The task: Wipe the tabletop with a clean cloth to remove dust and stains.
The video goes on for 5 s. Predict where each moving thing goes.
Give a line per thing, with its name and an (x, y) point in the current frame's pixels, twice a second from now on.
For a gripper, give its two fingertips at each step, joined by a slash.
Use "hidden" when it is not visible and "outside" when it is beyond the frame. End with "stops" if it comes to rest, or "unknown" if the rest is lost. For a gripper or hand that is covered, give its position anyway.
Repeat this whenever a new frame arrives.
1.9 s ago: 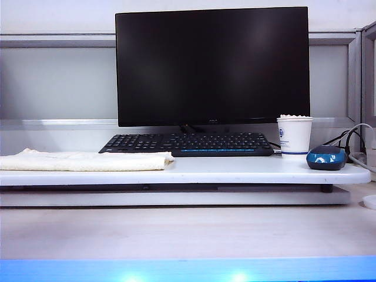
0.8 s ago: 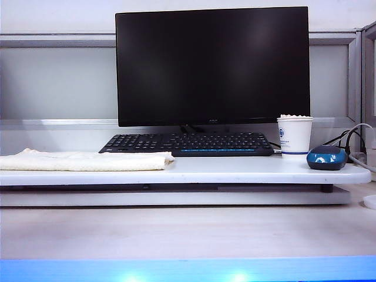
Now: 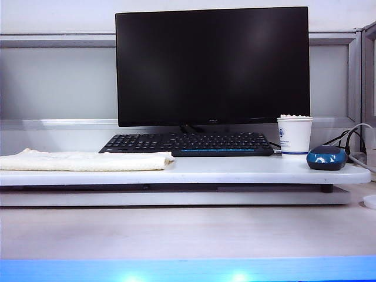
white folded cloth: (82, 161) (82, 161) (82, 161) (82, 160) (83, 160) (106, 160) (172, 159) (229, 159) (190, 159) (120, 160) (68, 161)
white paper cup: (295, 137) (295, 137) (296, 136) (296, 136) (297, 136) (298, 137) (300, 138) hidden (308, 137) stops
blue and black computer mouse: (327, 158) (327, 158) (328, 157) (328, 157) (329, 157) (331, 159) (332, 159) (340, 160) (331, 159) stops
robot's right gripper: outside (193, 7)/(225, 49) (130, 141)/(164, 151) (146, 160)/(156, 161) (154, 163)/(156, 163) (186, 175)/(188, 175) (250, 174)/(252, 174) (312, 175)/(314, 175) (271, 175)/(273, 174) (189, 170)/(191, 169) (119, 171)/(121, 171)

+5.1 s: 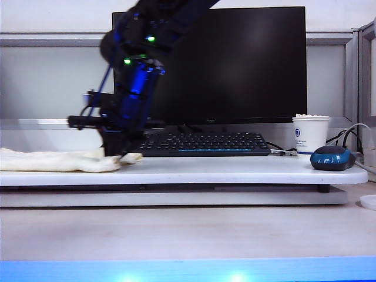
white folded cloth: (54, 161) (65, 161) (93, 160) (152, 159) (214, 159) (221, 159) (216, 160) stops
blue and black computer mouse: (333, 159) (335, 159) (336, 159) (337, 159) (337, 159) (340, 159) (358, 159) stops
robot's right gripper: (106, 171)/(109, 171) (120, 174)/(122, 174) (167, 171)/(169, 171) (227, 173)/(230, 173) (296, 173)/(298, 173) (290, 172)/(299, 171) (275, 161)/(314, 163) (243, 95)/(278, 101) outside outside outside

